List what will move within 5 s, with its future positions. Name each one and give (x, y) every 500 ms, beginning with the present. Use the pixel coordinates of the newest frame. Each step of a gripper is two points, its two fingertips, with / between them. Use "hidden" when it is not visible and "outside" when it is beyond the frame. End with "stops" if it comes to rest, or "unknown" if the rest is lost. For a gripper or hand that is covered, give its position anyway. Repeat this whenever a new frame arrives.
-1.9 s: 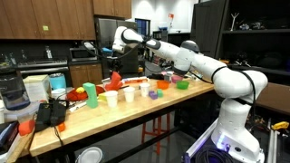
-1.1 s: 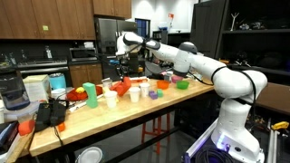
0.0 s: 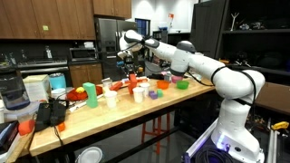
gripper: (130, 80)/(135, 80) (129, 80)/(137, 79) (127, 79)/(138, 77) (130, 74)/(140, 72) (130, 74)/(140, 71) (128, 76)/(138, 73) (128, 76)/(138, 73) (126, 77)/(138, 75) (123, 83)/(135, 82) (124, 88)/(136, 86) (133, 81)/(145, 78)

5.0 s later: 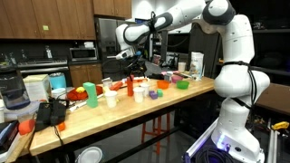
gripper: (133, 81)/(145, 78) (135, 72)/(146, 68) (129, 67)/(139, 64) (120, 71)/(129, 68) (119, 72)/(128, 70) (127, 73)/(136, 71) (124, 74)/(132, 72) (120, 76)/(128, 73) (116, 76)/(123, 70) (112, 76)/(119, 71) (107, 86)/(114, 81)

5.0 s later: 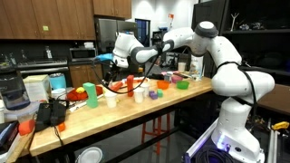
white paper cup: (111, 99) (111, 99) (110, 100) (105, 101) (104, 101) (104, 101) (104, 101) (103, 101) (101, 101) (100, 104) (99, 105)
gripper: (107, 86)/(114, 81) (106, 94)/(114, 91) (108, 94)/(117, 93) (109, 93)/(118, 93) (110, 92)/(119, 91) (107, 89)/(114, 86) (103, 95)/(110, 92) (104, 99)/(111, 97) (106, 96)/(109, 96) (108, 95)/(108, 95) (109, 94)/(110, 94)

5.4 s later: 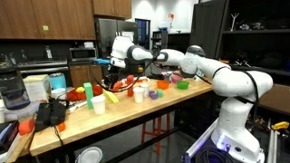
gripper: (107, 91)/(111, 89) (104, 91)/(110, 88) (102, 92)/(109, 89) (99, 97)/(106, 94) (100, 101)/(106, 98) (102, 98)/(104, 98) (104, 98)/(104, 98) (104, 99)/(105, 98) (102, 100)/(107, 99) (106, 100)/(117, 97) (116, 105)/(130, 101)

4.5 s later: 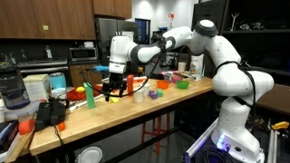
white paper cup: (139, 95) (139, 95) (139, 95) (139, 95) (139, 95) (135, 93) (129, 93) (127, 95) (132, 96) (141, 95) (151, 93)
gripper: (106, 101)/(118, 97) (117, 106)/(131, 101) (131, 102)/(145, 96) (138, 96)/(150, 89) (135, 92)/(144, 85) (123, 98)/(133, 91) (122, 101)/(127, 98) (123, 101)/(124, 101) (127, 103)/(127, 102) (139, 99)/(139, 99) (148, 98)/(149, 97)

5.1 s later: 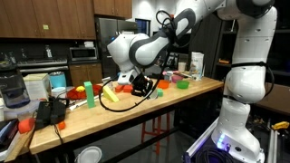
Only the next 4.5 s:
white paper cup: (152, 92) (149, 96) (146, 100) (145, 102) (147, 101) (146, 101) (145, 101) (145, 101) hidden hidden
gripper: (148, 98)/(149, 98) (137, 106)/(138, 106) (136, 108)/(138, 107) (135, 107)/(143, 104) (139, 103)/(152, 97) (155, 94)/(168, 87) (165, 95)/(183, 87) (164, 109)/(186, 104) (154, 122)/(179, 118) (140, 124)/(162, 120)

